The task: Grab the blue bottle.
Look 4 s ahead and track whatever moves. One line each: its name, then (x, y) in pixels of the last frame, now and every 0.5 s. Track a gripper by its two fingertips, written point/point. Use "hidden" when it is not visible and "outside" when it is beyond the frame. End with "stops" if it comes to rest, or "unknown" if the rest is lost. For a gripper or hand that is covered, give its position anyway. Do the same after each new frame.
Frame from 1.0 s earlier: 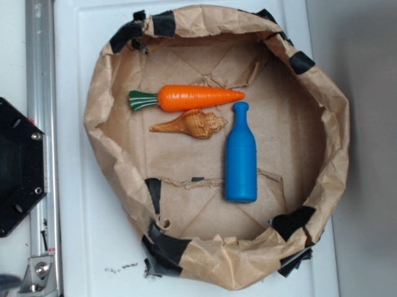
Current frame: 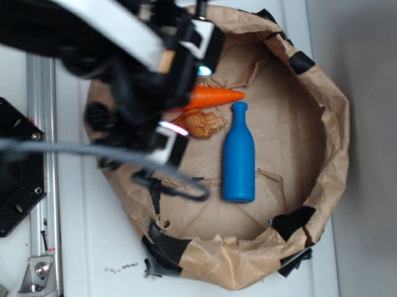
blue bottle: (239, 155) (239, 155) hidden hidden (238, 154) (236, 156) (234, 158) (239, 154) (243, 142)
robot's right gripper: (204, 73)/(176, 147) (246, 126)/(202, 166) (252, 173)/(215, 191) (250, 164)/(230, 179) (252, 104)/(243, 128) (237, 112)/(207, 148) (247, 134)/(202, 165) (262, 148)/(226, 173) (263, 121)/(229, 157)

